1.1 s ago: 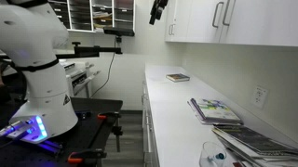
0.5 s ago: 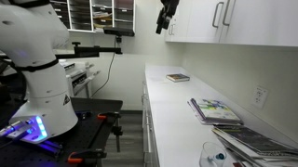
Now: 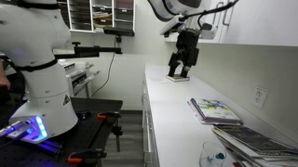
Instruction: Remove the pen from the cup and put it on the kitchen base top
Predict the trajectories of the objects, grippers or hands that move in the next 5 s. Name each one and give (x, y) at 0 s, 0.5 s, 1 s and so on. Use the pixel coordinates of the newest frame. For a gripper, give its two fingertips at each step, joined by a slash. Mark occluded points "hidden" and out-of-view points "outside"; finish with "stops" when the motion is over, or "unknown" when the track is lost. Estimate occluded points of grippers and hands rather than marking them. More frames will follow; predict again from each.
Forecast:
marker pen with teal cap: (216, 158) (216, 158) (216, 158) (216, 158) (216, 158) (216, 158) (218, 158) (220, 157) (213, 149) (203, 136) (193, 123)
gripper: (183, 78)/(171, 77) (186, 82)/(173, 81) (193, 103)/(175, 97) (213, 130)/(189, 122) (219, 142)/(202, 137) (223, 152)/(212, 149) (225, 158)/(215, 155) (222, 160)/(217, 158) (230, 148)/(225, 147) (214, 136)/(209, 134) (194, 131)/(190, 130)

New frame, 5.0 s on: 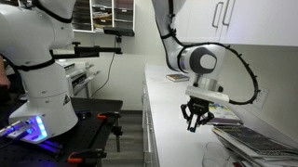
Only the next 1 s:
marker pen with teal cap: (193, 123) (184, 129) (180, 139)
gripper: (194, 131)/(190, 130) (184, 135)/(180, 134) (184, 140)/(178, 138)

